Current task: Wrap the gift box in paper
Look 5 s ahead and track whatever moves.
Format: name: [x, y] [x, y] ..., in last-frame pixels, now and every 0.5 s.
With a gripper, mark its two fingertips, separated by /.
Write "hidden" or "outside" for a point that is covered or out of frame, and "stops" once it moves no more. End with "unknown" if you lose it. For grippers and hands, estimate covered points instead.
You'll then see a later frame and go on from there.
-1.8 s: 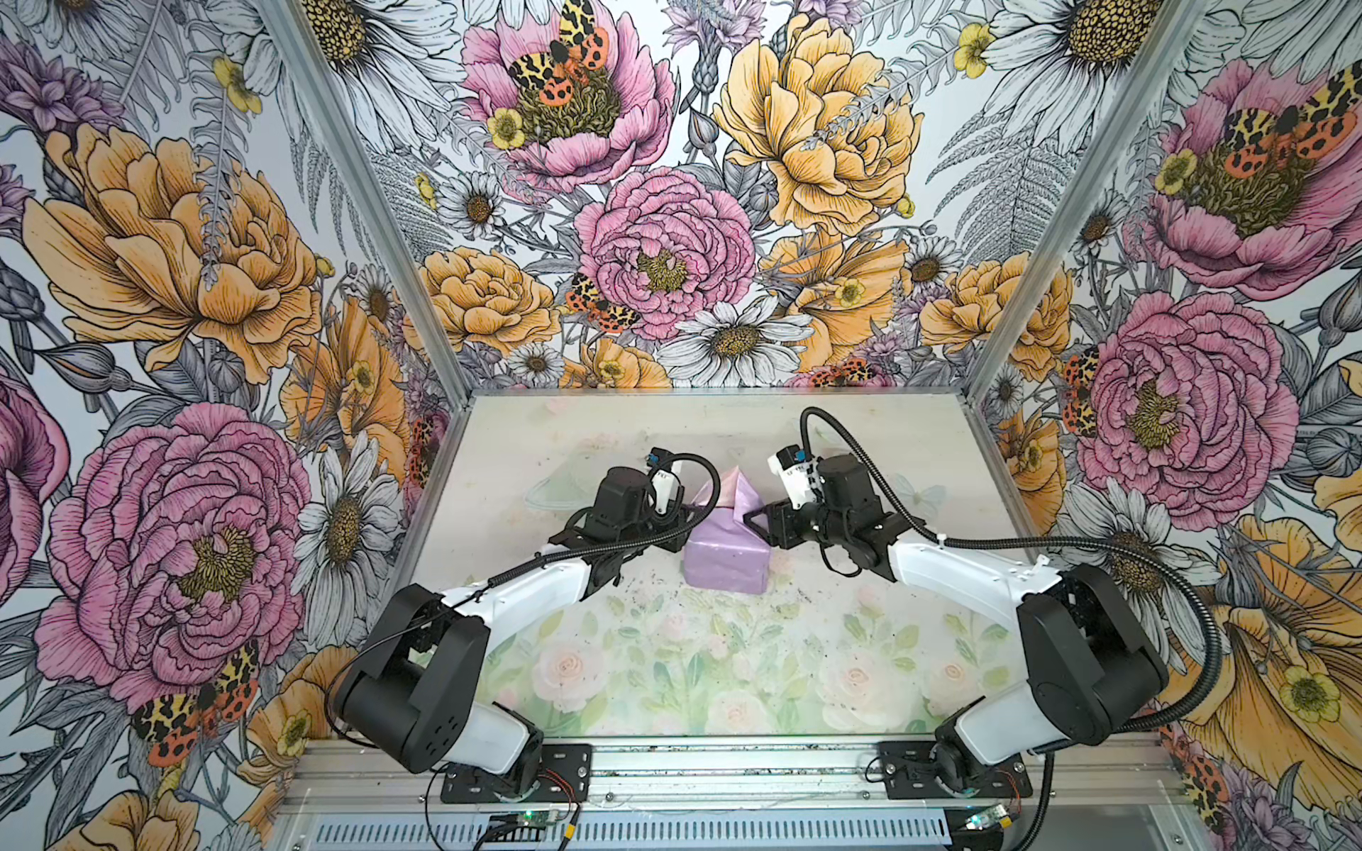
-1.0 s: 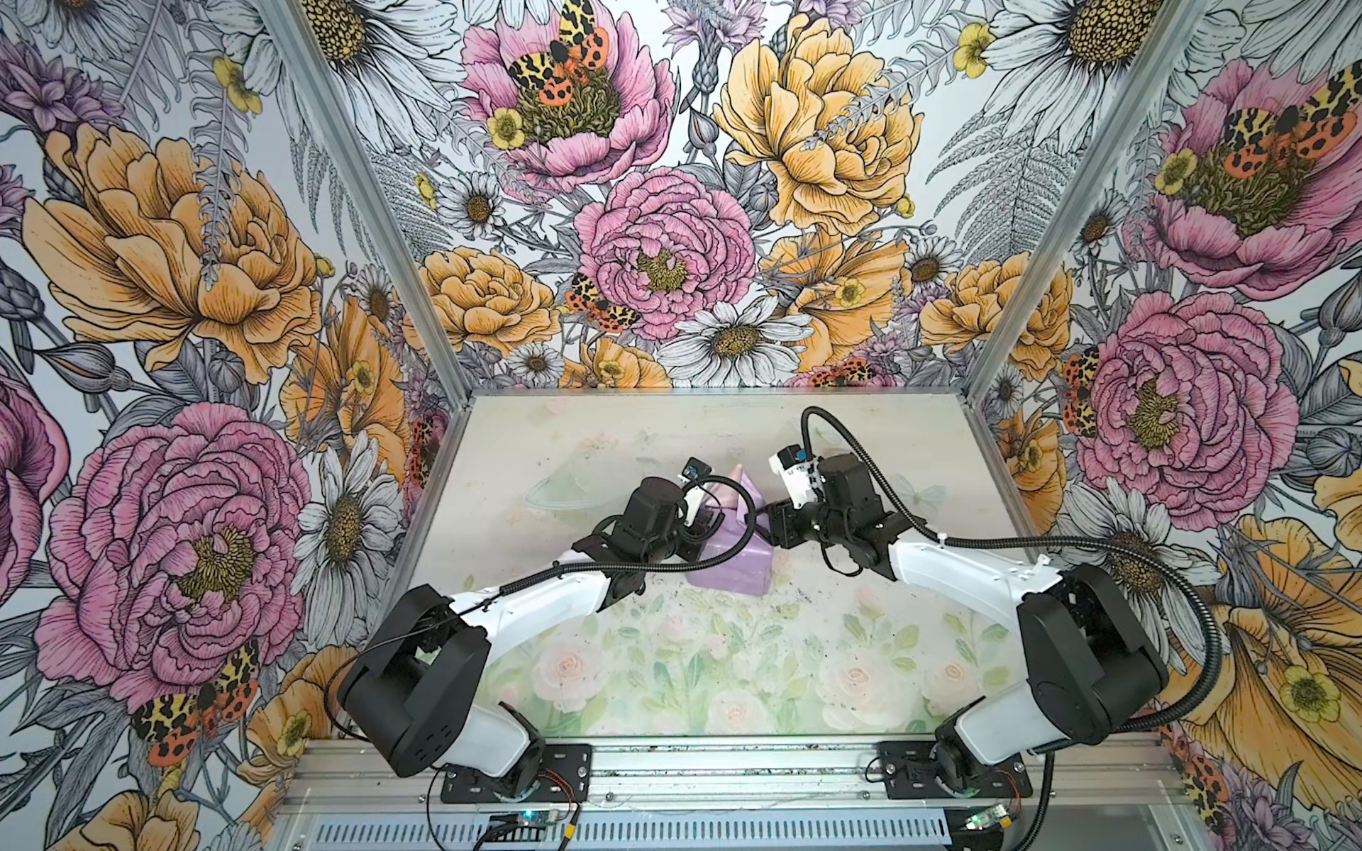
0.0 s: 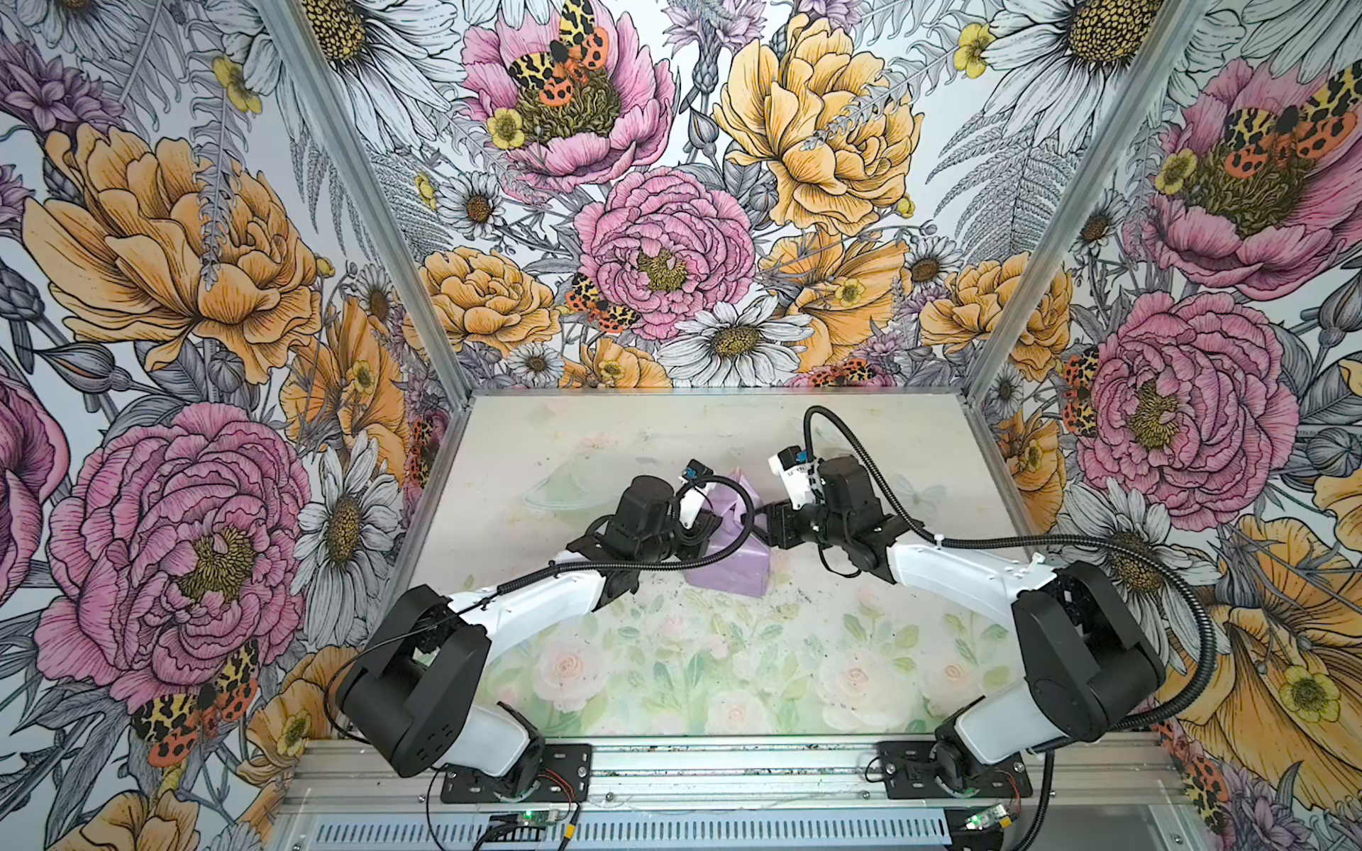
gift box in purple paper: [728, 549] [728, 549] [728, 549] [728, 549] [723, 551] [721, 554] [719, 558] [717, 561] [715, 566] [709, 564] [702, 566]
robot's left gripper: [713, 516]/[721, 522] [721, 516]/[725, 519] [723, 515]/[727, 518] [724, 515]/[727, 517] [722, 511]/[735, 522] [690, 478]/[716, 494] [712, 489]/[730, 506] [724, 500]/[730, 508] [728, 505]/[728, 505] [715, 506]/[715, 506] [693, 507]/[693, 507]
robot's right gripper: [742, 519]/[760, 514] [738, 514]/[756, 510] [731, 511]/[749, 508] [729, 507]/[745, 504] [729, 507]/[734, 505] [726, 509]/[728, 507] [718, 513]/[719, 512] [720, 518]/[723, 515] [735, 521]/[746, 512] [758, 545]/[774, 539] [729, 532]/[745, 524]

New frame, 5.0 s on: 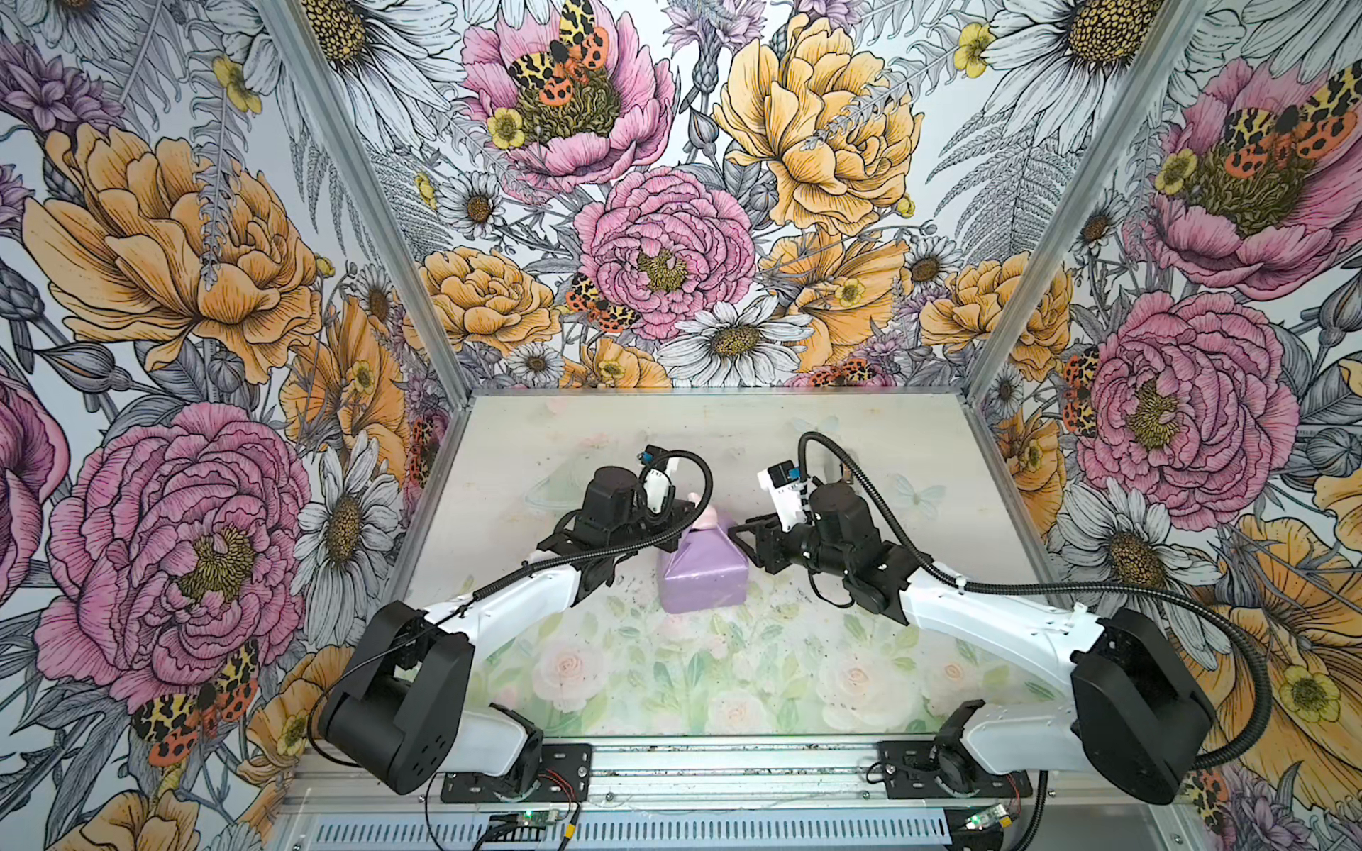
robot's left gripper: [693, 507]/[693, 507] [688, 507]/[688, 507] [687, 508]/[687, 508] [667, 514]/[687, 517] [670, 508]/[695, 515] [643, 488]/[672, 496] [625, 535]/[655, 535] [653, 524]/[679, 529] [677, 520]/[697, 529] [694, 508]/[706, 516] [704, 516]/[704, 516]
robot's right gripper: [729, 532]/[745, 524] [702, 542]/[721, 532] [684, 547]/[713, 536] [681, 543]/[710, 535] [690, 541]/[709, 534] stops

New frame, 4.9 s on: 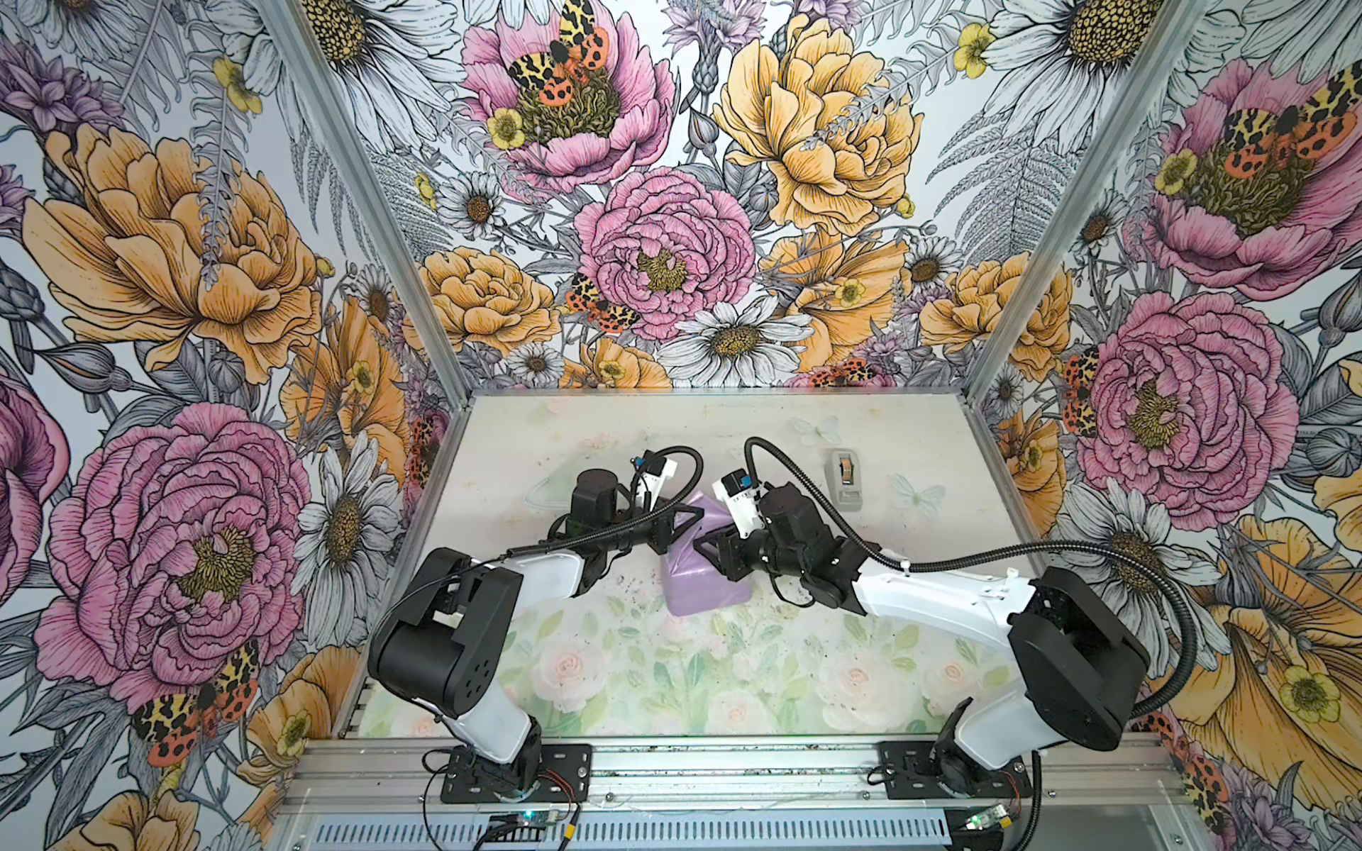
robot's left gripper: [703, 513]/[704, 514] [703, 523]/[703, 523] [701, 526]/[702, 526] [700, 534]/[704, 537] [696, 537]/[699, 539] [695, 536]/[700, 539] [687, 526]/[700, 532] [700, 529]/[702, 530] [703, 527]/[703, 528] [705, 530]/[710, 533] [706, 531]/[718, 541]
robot's right gripper: [696, 543]/[707, 538] [713, 551]/[731, 543] [744, 574]/[755, 572] [736, 571]/[745, 570] [744, 546]/[757, 544] [716, 513]/[722, 511] [718, 534]/[721, 533] [716, 535]/[720, 534] [754, 547]/[761, 547] [739, 566]/[743, 566] [739, 564]/[743, 564]

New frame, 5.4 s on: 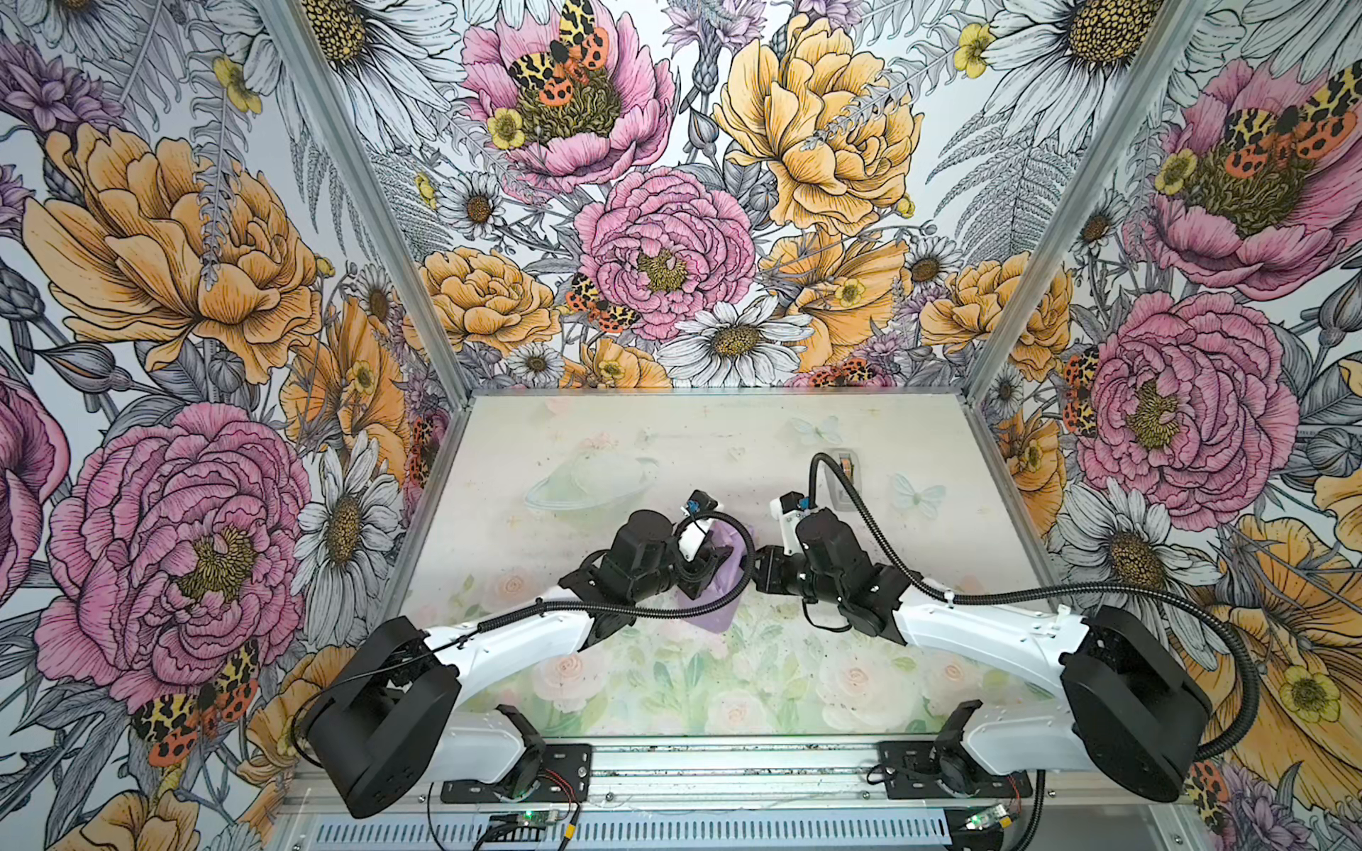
robot's left gripper: [714, 536]/[732, 552] [713, 537]/[735, 554] [717, 539]/[739, 558] [719, 539]/[741, 560] [718, 539]/[744, 563] [682, 523]/[715, 539] [680, 554]/[711, 556] stops
robot's right gripper: [740, 561]/[744, 562] [738, 556]/[749, 558] [736, 515]/[758, 523] [721, 537]/[747, 545] [725, 547]/[745, 553] [729, 548]/[744, 552] stops

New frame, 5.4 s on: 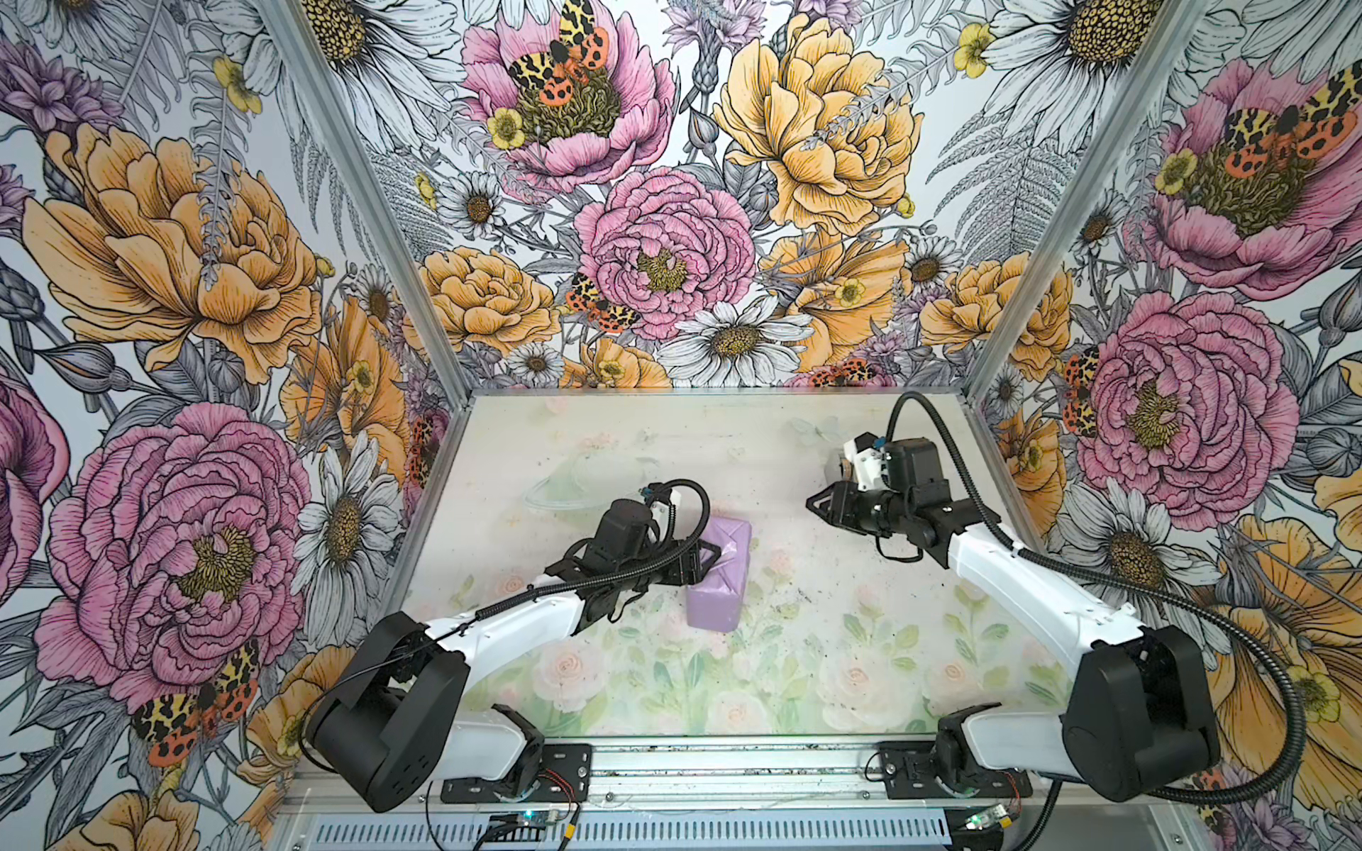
robot's right gripper: [810, 503]/[821, 507] [858, 484]/[867, 488] [850, 482]/[857, 486] [846, 481]/[851, 484] [843, 481]/[846, 483] [847, 478]/[847, 478] [850, 482]/[852, 483] [848, 480]/[855, 486] [840, 478]/[846, 484] [843, 481]/[843, 482] [850, 470]/[850, 470]

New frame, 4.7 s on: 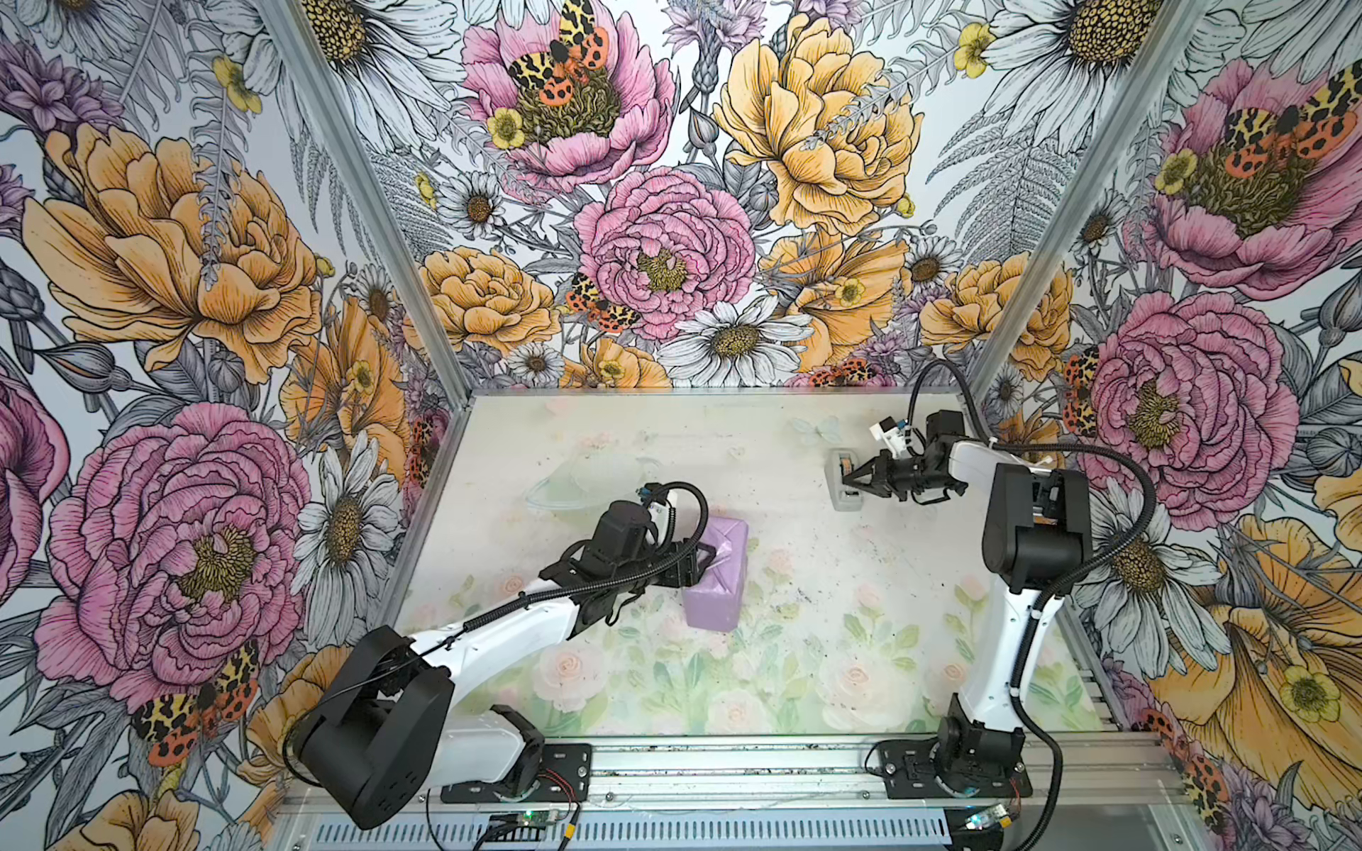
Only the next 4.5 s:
robot's right gripper: [844, 480]/[845, 480] [852, 482]/[852, 482] [849, 524]/[849, 524] [856, 522]/[856, 522] [863, 526]/[864, 526] [769, 494]/[770, 494] [739, 551]/[739, 551] [742, 569]/[742, 569] [739, 565]/[742, 564] [739, 559]/[744, 558]

